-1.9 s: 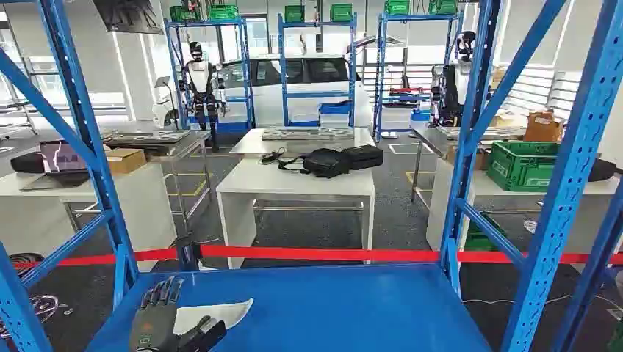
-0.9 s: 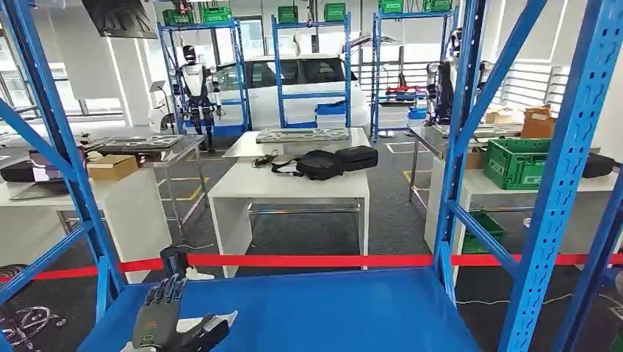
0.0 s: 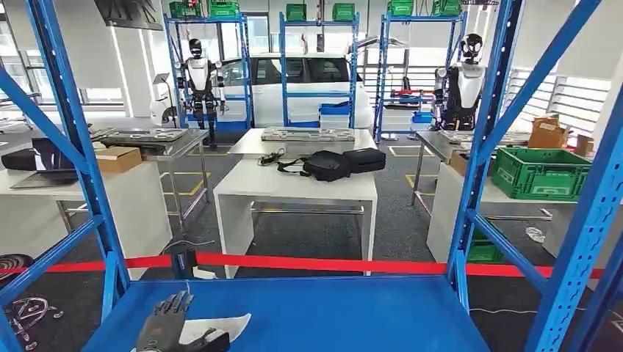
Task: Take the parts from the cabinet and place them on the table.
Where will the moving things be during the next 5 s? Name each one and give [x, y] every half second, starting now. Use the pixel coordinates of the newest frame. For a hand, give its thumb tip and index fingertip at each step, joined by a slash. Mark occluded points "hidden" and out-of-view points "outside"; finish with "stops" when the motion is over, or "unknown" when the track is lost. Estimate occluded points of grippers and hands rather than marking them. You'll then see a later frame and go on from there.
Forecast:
curved white plastic part: [192, 336] [192, 336] [192, 336] [192, 336] [192, 336] [192, 336] [192, 336] [188, 336] [186, 334] [199, 320] [216, 292]
left robot hand: [199, 338]/[195, 296] [201, 344]/[204, 301] [202, 350]/[209, 313] [198, 351]/[211, 328] [193, 351]/[200, 328] [184, 351]/[190, 327] [182, 351]/[188, 331] [179, 351]/[184, 340] [182, 349]/[187, 339] [194, 339]/[197, 327] [211, 314]/[214, 300]

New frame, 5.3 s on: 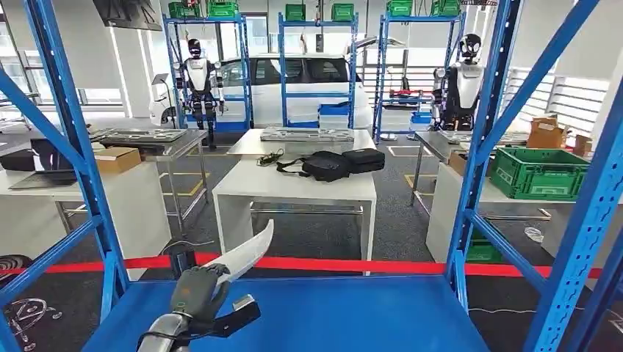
curved white plastic part: [232, 264] [254, 237] [246, 243] [247, 260] [252, 279] [255, 291] [254, 290] [253, 283] [255, 281] stops
left robot hand: [227, 284]/[229, 270] [242, 251]/[243, 239] [226, 252]/[229, 240] [220, 272]/[225, 261] [218, 294]/[226, 284] [217, 308]/[226, 299] [217, 307]/[226, 297] [218, 300]/[226, 292] [221, 298]/[230, 289] stops

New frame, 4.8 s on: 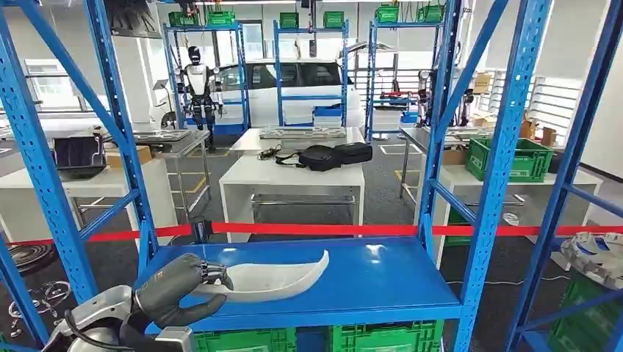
curved white plastic part: [259, 281] [256, 281] [259, 281] [258, 285] [263, 293] [262, 296] [262, 299] [261, 303] [261, 307] [254, 306] [249, 301]
left robot hand: [224, 297]/[233, 289] [221, 297]/[230, 290] [224, 297]/[232, 289] [224, 302]/[231, 293] [227, 309]/[235, 301] [225, 312]/[234, 304] [225, 315]/[234, 307] [225, 320]/[233, 312] [225, 325]/[233, 317] [218, 322]/[226, 314] [213, 316]/[222, 308]

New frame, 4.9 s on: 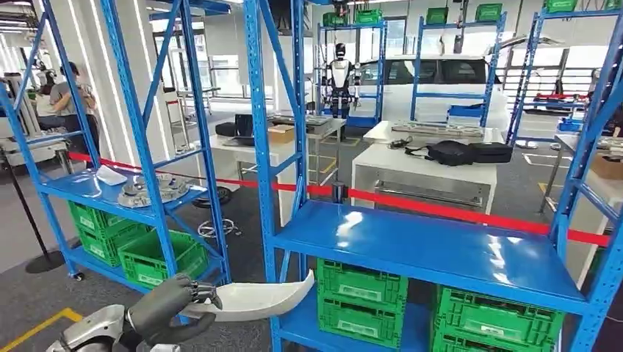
curved white plastic part: [248, 300] [252, 303] [256, 292] [225, 326] [210, 341] [225, 334] [241, 326] [243, 326] [247, 328] [243, 328] [239, 324]
left robot hand: [212, 315]/[221, 307] [216, 322]/[224, 313] [217, 308]/[226, 300] [184, 339]/[192, 337] [169, 351]/[175, 351] [187, 351]/[195, 347] [205, 351]/[214, 344] [208, 351]/[216, 344] [212, 351]/[221, 347] [208, 351]/[216, 347] [204, 351]/[213, 343]

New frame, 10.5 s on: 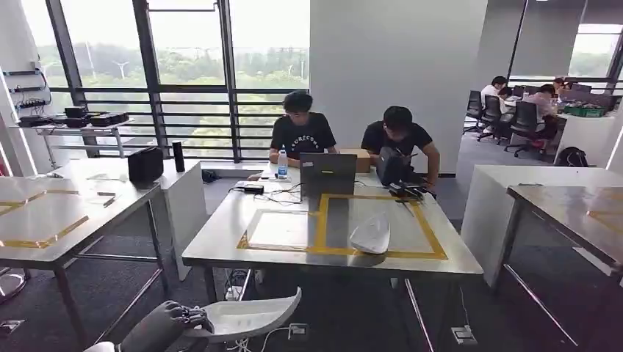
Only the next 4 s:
curved white plastic part: [239, 318] [241, 317] [242, 315] [242, 314] [239, 316] [231, 313] [211, 301] [195, 299] [204, 331]
left robot hand: [205, 341]/[213, 332] [207, 339]/[215, 329] [210, 337]/[217, 327] [211, 336]/[218, 325] [208, 336]/[215, 327] [201, 332]/[209, 322] [187, 317]/[192, 306] [174, 309]/[181, 293] [168, 311]/[184, 279]

